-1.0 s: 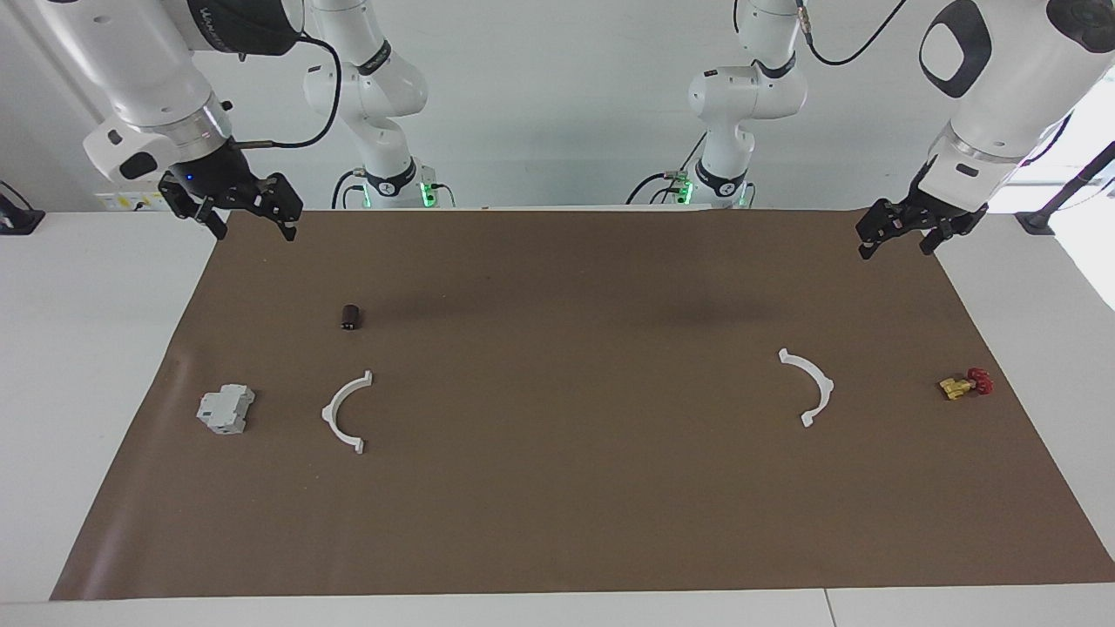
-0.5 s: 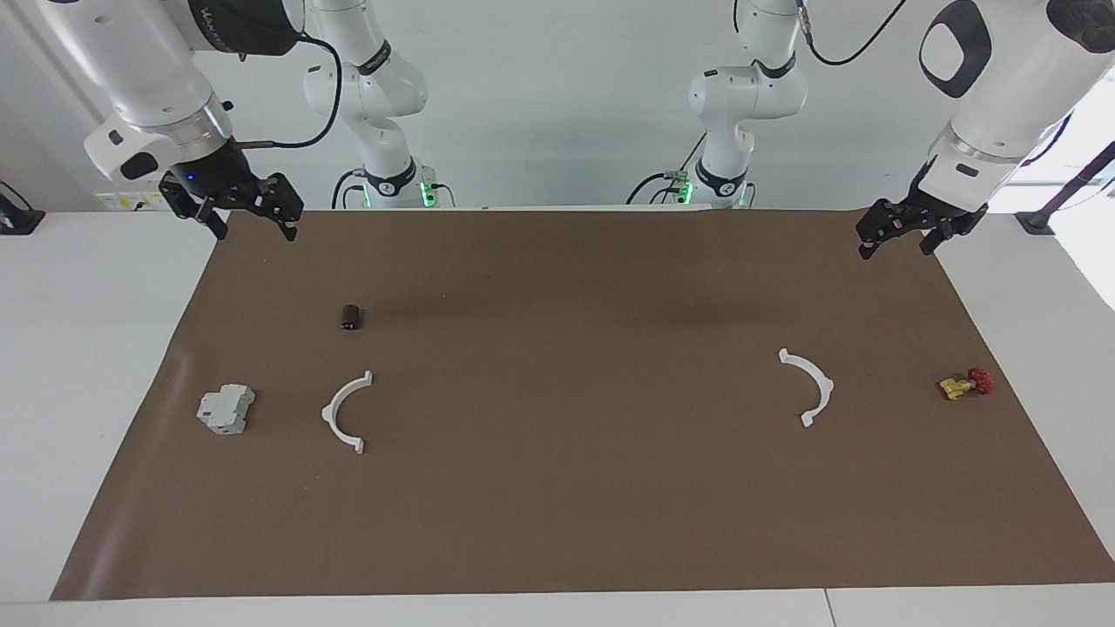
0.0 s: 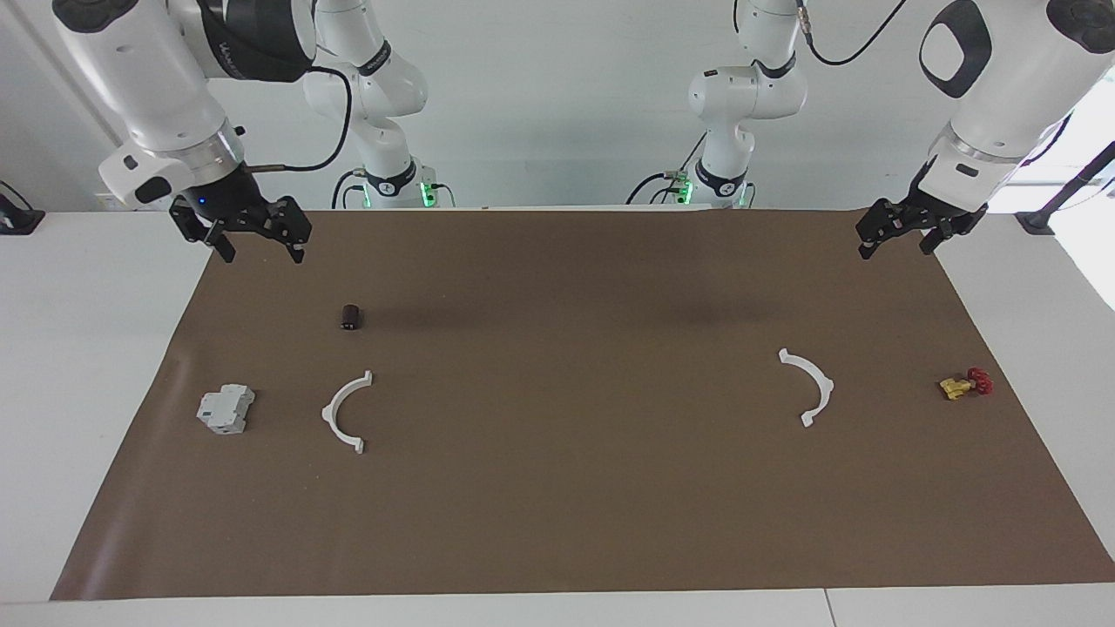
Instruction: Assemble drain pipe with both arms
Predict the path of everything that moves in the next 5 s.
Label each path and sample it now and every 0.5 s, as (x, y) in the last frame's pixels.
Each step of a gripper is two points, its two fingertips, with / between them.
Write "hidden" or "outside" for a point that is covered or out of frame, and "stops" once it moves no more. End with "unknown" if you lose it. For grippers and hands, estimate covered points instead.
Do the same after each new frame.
white half-ring pipe clamp: (347, 411) (347, 411) (347, 411) (347, 411) (369, 408) (437, 398) (552, 381) (567, 389) stops
white half-ring pipe clamp: (808, 387) (808, 387) (808, 387) (808, 387) (808, 387) (808, 387) (808, 387) (807, 385) (808, 379) (772, 378) (704, 386)
robot's left gripper: (868, 254)/(925, 249) (868, 254)/(925, 249) (867, 256)/(924, 251) (857, 284)/(912, 279) (836, 349)/(887, 344) (826, 382)/(874, 377) (809, 384)/(854, 381) (820, 385)/(830, 384) (823, 381)/(834, 381) (796, 377)/(807, 375) (697, 379)/(707, 376)
robot's right gripper: (232, 257)/(297, 258) (282, 388)/(339, 386) (303, 412)/(349, 407) (314, 418)/(348, 414) (327, 420)/(339, 419) (425, 403)/(437, 401) (530, 389)/(541, 387) (545, 400)/(555, 397) (533, 403)/(570, 396) (361, 318)/(423, 320) (251, 231)/(312, 235)

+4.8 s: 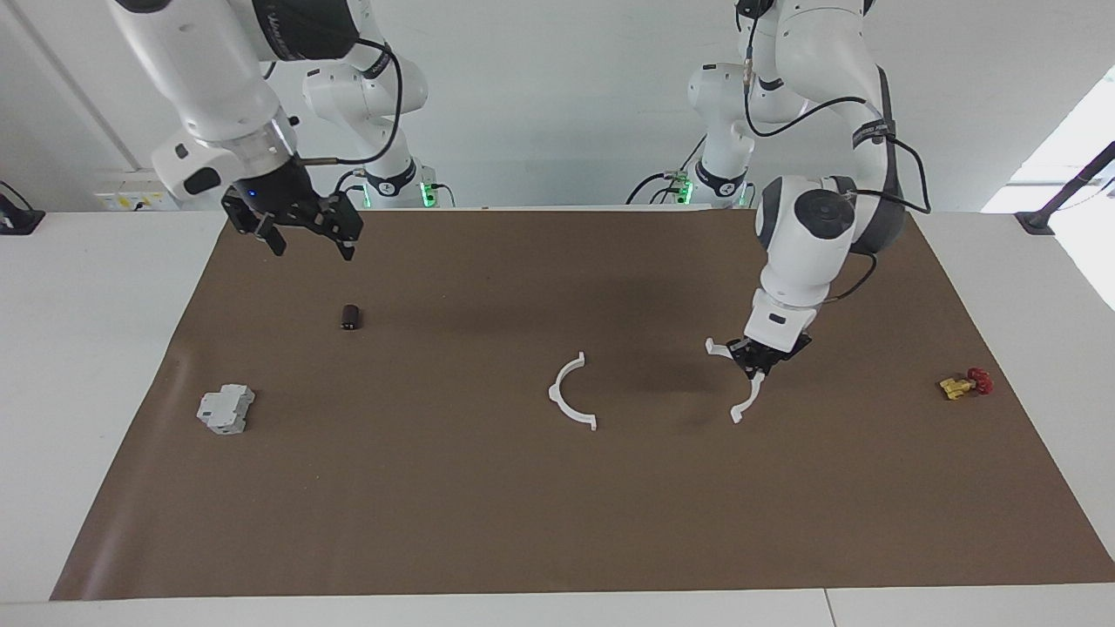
white half-ring pipe clamp: (737, 380) (671, 391) (622, 396) (611, 391) stops
robot's left gripper: (752, 376)/(762, 373) (653, 389)/(663, 386) (634, 395)/(645, 393) (618, 387)/(628, 386) (614, 390)/(638, 386) (623, 396)/(670, 385) (719, 393)/(769, 382) (791, 362)/(844, 356) (837, 321)/(893, 318) (870, 294)/(925, 289) (890, 278)/(945, 275)
robot's right gripper: (282, 250)/(346, 255) (253, 243)/(313, 247) (250, 242)/(311, 246) (243, 242)/(305, 247) (236, 242)/(297, 247) (228, 242)/(290, 246) stops

